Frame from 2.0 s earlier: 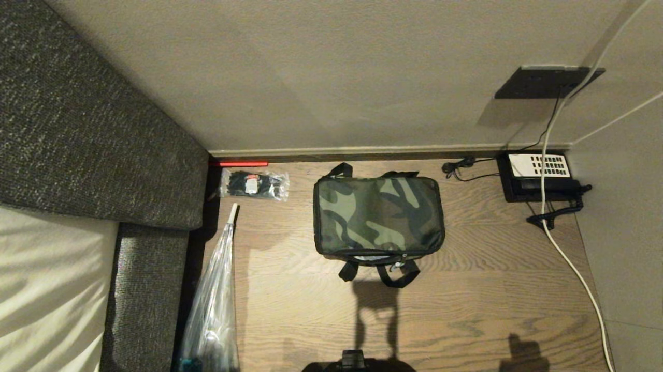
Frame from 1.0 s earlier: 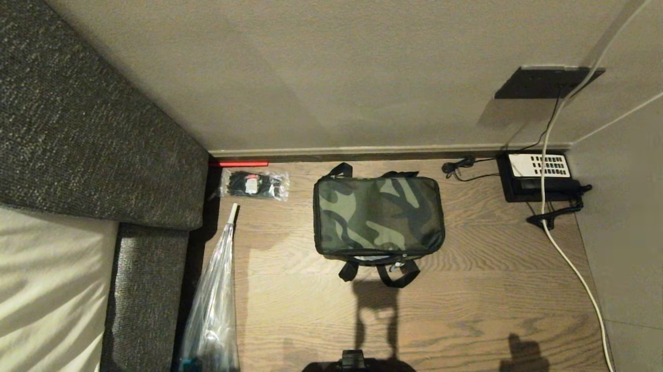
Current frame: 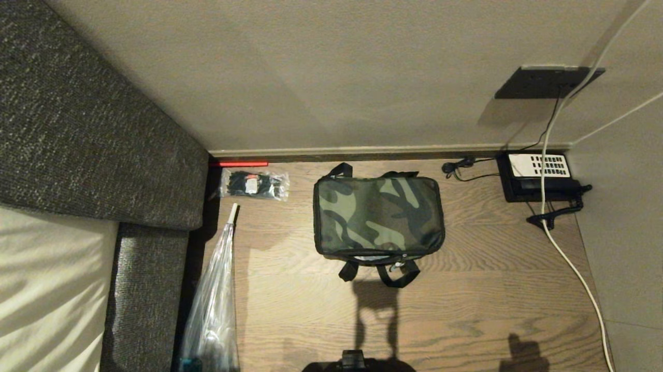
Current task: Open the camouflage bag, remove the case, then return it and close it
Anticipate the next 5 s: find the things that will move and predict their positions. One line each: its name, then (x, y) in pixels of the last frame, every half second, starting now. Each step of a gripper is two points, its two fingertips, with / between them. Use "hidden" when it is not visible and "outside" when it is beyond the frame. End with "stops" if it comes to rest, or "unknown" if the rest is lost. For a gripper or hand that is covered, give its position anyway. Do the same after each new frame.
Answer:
robot's right gripper: outside outside outside (597, 256)/(598, 256) (450, 253)/(451, 253) (405, 285)/(417, 284) (377, 278)/(404, 275) (381, 265)/(412, 261) (380, 258)/(413, 256) (392, 264)/(409, 261) (404, 270)/(409, 268)

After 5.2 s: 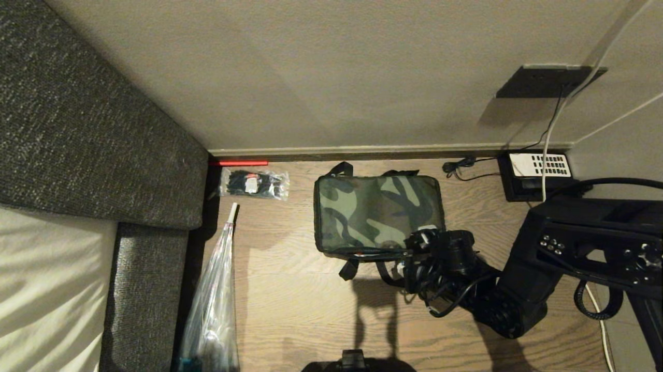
robot's right gripper: (399, 272)/(414, 268) (405, 281)/(433, 268) (380, 280)/(413, 275) (370, 279)/(403, 276) (371, 267)/(403, 261) (380, 268)/(399, 264) (388, 259)/(389, 259) (392, 267)/(394, 267) (398, 269)/(399, 269) (408, 267)/(409, 266) (423, 266)/(425, 265)

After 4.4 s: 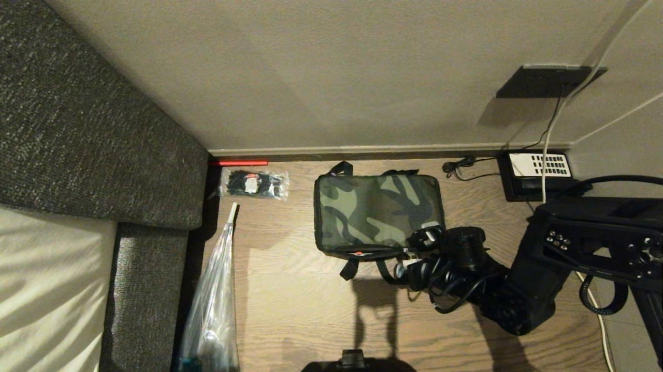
robot's right gripper: (405, 267)/(406, 266) (419, 267)/(421, 267) (433, 265)/(435, 264) (447, 261)/(448, 260) (451, 255)/(452, 255) (455, 247)/(457, 247) (459, 243)/(460, 242) (455, 232)/(457, 232) (451, 223)/(453, 222) (448, 214)/(449, 213) (445, 205)/(447, 205)

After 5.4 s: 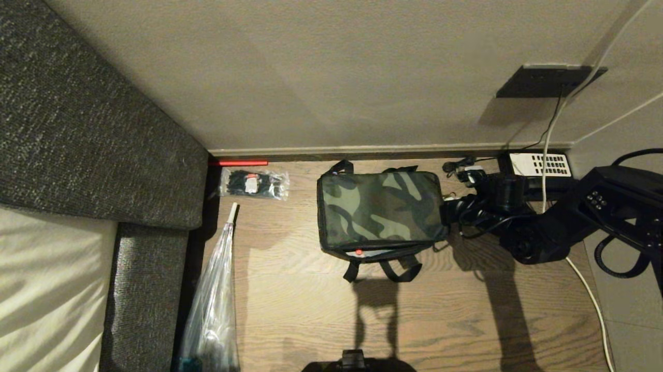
robot's right gripper: (445, 201)/(446, 200) (444, 202)/(446, 201) (445, 207)/(446, 207) (446, 199)/(447, 199) (444, 189)/(445, 189) (440, 180)/(441, 181) (434, 178)/(436, 178) (434, 173)/(435, 173) (433, 169)/(435, 169) (423, 181)/(443, 183) (426, 199)/(453, 204)

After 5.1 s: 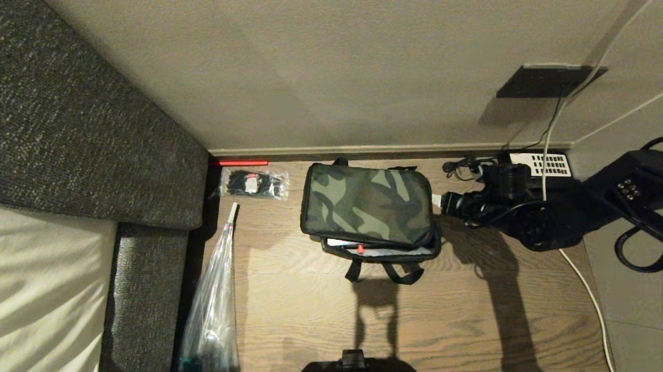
camouflage bag: (374, 213) (375, 213) (376, 213) (377, 213) (377, 211) (378, 209) (378, 211) (376, 210) (376, 207) (375, 201) (375, 189)
robot's right gripper: (425, 201)/(453, 207) (422, 200)/(447, 218) (407, 197)/(433, 221) (395, 178)/(418, 206) (397, 138)/(412, 174) (407, 114)/(419, 152) (409, 133)/(423, 163) (417, 147)/(418, 149) (421, 131)/(422, 132) (426, 124)/(427, 125) (431, 116)/(436, 123)

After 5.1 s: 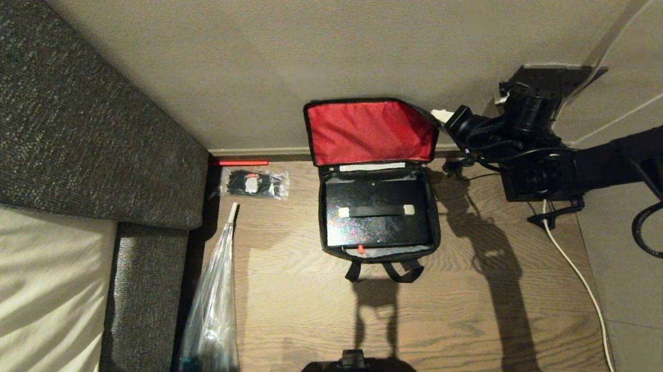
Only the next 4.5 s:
robot's right gripper: (430, 115)/(437, 124) (427, 104)/(442, 122) (440, 114)/(457, 133) (441, 191)/(442, 191) (434, 255)/(435, 255) (510, 306)/(511, 306) outside outside outside outside

